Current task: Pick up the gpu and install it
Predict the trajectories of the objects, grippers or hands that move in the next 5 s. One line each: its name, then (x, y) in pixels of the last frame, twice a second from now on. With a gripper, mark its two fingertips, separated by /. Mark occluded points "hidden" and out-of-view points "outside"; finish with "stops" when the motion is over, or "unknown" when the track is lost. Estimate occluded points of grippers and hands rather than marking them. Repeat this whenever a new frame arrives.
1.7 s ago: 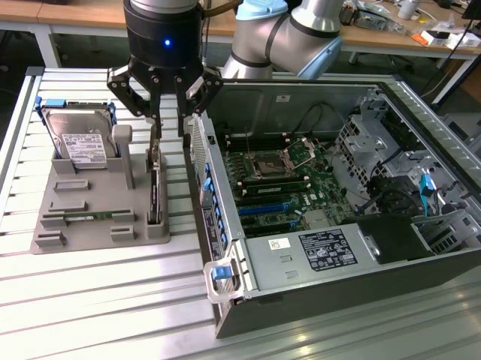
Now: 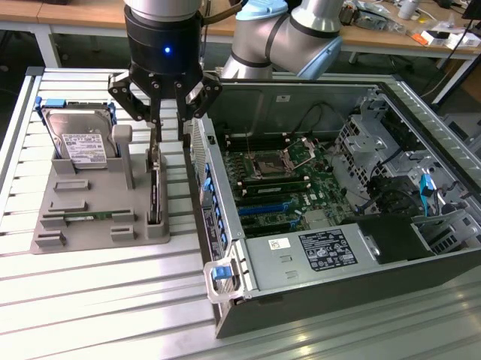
gripper: (179, 138)/(160, 139) (179, 139)/(160, 141) (179, 141)/(160, 142) (179, 142)/(160, 143) (179, 143)/(160, 144) (178, 144)/(160, 146) (178, 147)/(160, 148) (178, 149)/(159, 151) (174, 153)/(156, 154) (170, 157)/(152, 158) (169, 160)/(151, 161)

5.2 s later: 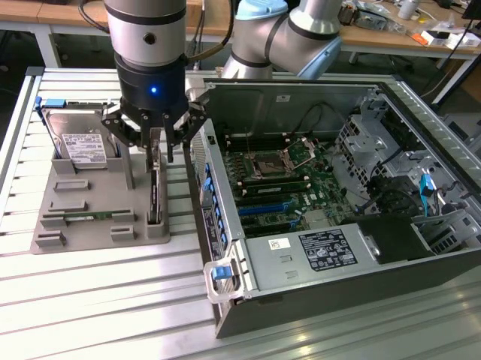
gripper: (169, 161)/(151, 162) (168, 165)/(150, 167) (167, 168)/(150, 170) (166, 172)/(149, 174) (166, 179)/(149, 180) (166, 183)/(149, 185) (165, 186)/(149, 187) stops

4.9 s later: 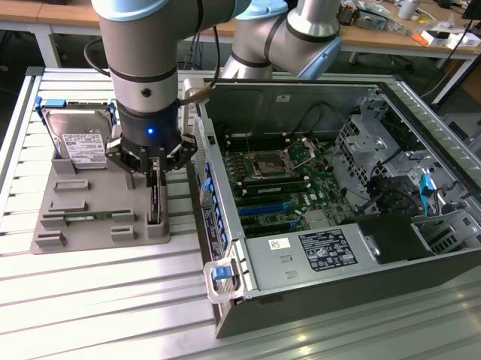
graphics card: (155, 178) (155, 178) (155, 178) (156, 178) (156, 176) (156, 175) (156, 173) (156, 171) (156, 168) (155, 166) (155, 163)
gripper: (163, 184)/(150, 185) (162, 184)/(151, 185) (162, 184)/(151, 185) (162, 182)/(151, 183) (162, 180)/(151, 181) (161, 178)/(151, 179) (161, 175)/(151, 176) (161, 173)/(150, 174) (161, 170)/(150, 171) (161, 167)/(150, 167) (161, 164)/(150, 165)

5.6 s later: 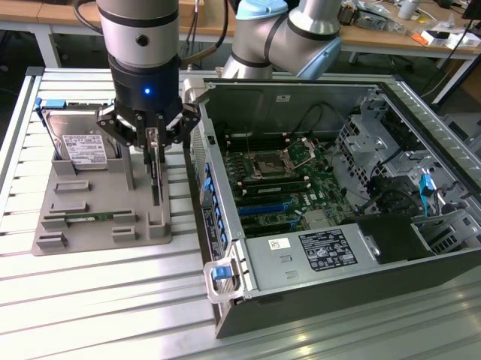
graphics card: (155, 160) (155, 158) (155, 156) (154, 154) (154, 152) (154, 149) (154, 147) stops
gripper: (161, 161)/(149, 161) (161, 158)/(149, 159) (161, 155)/(149, 156) (160, 153)/(149, 154) (160, 149)/(148, 150) (160, 147)/(148, 147) stops

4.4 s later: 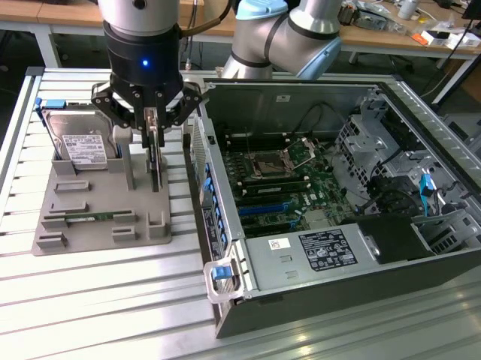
graphics card: (154, 145) (154, 144) (154, 144) (154, 143) (154, 143) (154, 141) (153, 139) (153, 136) (153, 134) stops
gripper: (160, 144)/(148, 145) (160, 144)/(148, 144) (160, 143)/(148, 144) (160, 143)/(148, 143) (160, 142)/(148, 143) (160, 140)/(148, 141) (160, 138)/(147, 139) (160, 135)/(147, 136) (159, 132)/(147, 133) stops

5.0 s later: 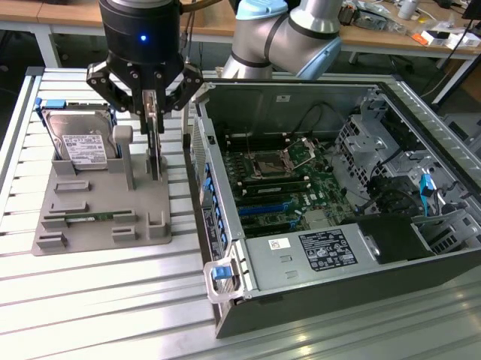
graphics card: (153, 132) (153, 131) (153, 131) (153, 130) (153, 129) (153, 127) (153, 125) (153, 124) (153, 123) stops
gripper: (159, 131)/(147, 131) (159, 130)/(147, 131) (159, 129)/(147, 130) (159, 128)/(147, 129) (159, 127)/(147, 128) (159, 125)/(146, 126) (159, 124)/(146, 124) (159, 123)/(146, 123) (159, 121)/(146, 122) stops

